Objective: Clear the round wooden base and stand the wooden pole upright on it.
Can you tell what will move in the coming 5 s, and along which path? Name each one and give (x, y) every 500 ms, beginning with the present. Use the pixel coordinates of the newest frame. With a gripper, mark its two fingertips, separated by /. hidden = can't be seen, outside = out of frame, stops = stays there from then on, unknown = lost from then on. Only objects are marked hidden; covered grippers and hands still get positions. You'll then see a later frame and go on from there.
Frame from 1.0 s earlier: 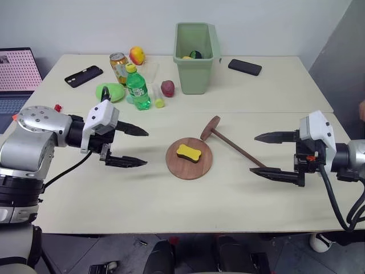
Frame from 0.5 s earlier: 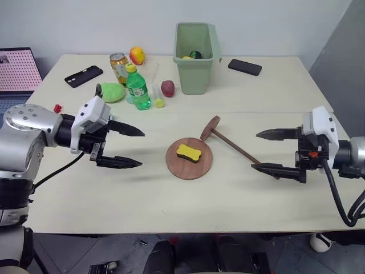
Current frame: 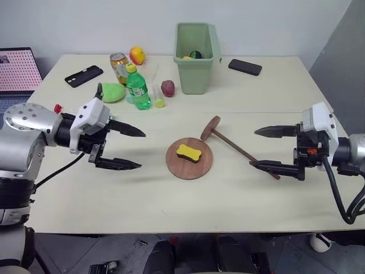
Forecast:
yellow and black sponge: (189, 153) (187, 153) (184, 152) (184, 152) (176, 145) (196, 130) (263, 112) (263, 116) (266, 118) hidden hidden
wooden pole with round top: (234, 146) (232, 145) (229, 145) (229, 145) (229, 145) (229, 145) (225, 144) (225, 144) (228, 144) (216, 112) (203, 80)
left gripper: (146, 136)/(142, 166) (148, 142)/(143, 172) (148, 145)/(143, 174) (149, 144)/(144, 174) (150, 141)/(145, 171) (154, 124)/(153, 154) (169, 102)/(175, 131) (165, 115)/(168, 144) (159, 130)/(157, 159) (153, 124)/(155, 153) (148, 119)/(152, 147)
right gripper: (254, 132)/(249, 163) (212, 142)/(207, 170) (173, 146)/(182, 170) (172, 144)/(177, 167) (168, 140)/(170, 149) (190, 123)/(191, 131) (258, 102)/(262, 113) (274, 87)/(263, 106) (235, 135)/(225, 158) (219, 115)/(213, 129) (204, 95)/(200, 100)

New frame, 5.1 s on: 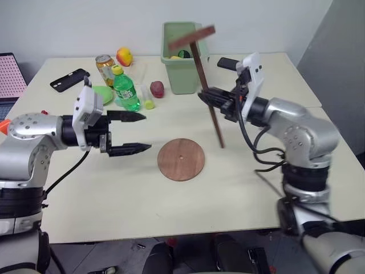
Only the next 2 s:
wooden pole with round top: (201, 73) (185, 82) (173, 99) (175, 107) (181, 112)
left gripper: (147, 118)/(152, 146) (144, 128)/(147, 156) (142, 135)/(142, 164) stops
right gripper: (201, 91)/(198, 95) (182, 97)/(178, 100) (172, 112)/(167, 116) (175, 119)/(170, 123) (181, 123)/(175, 128)

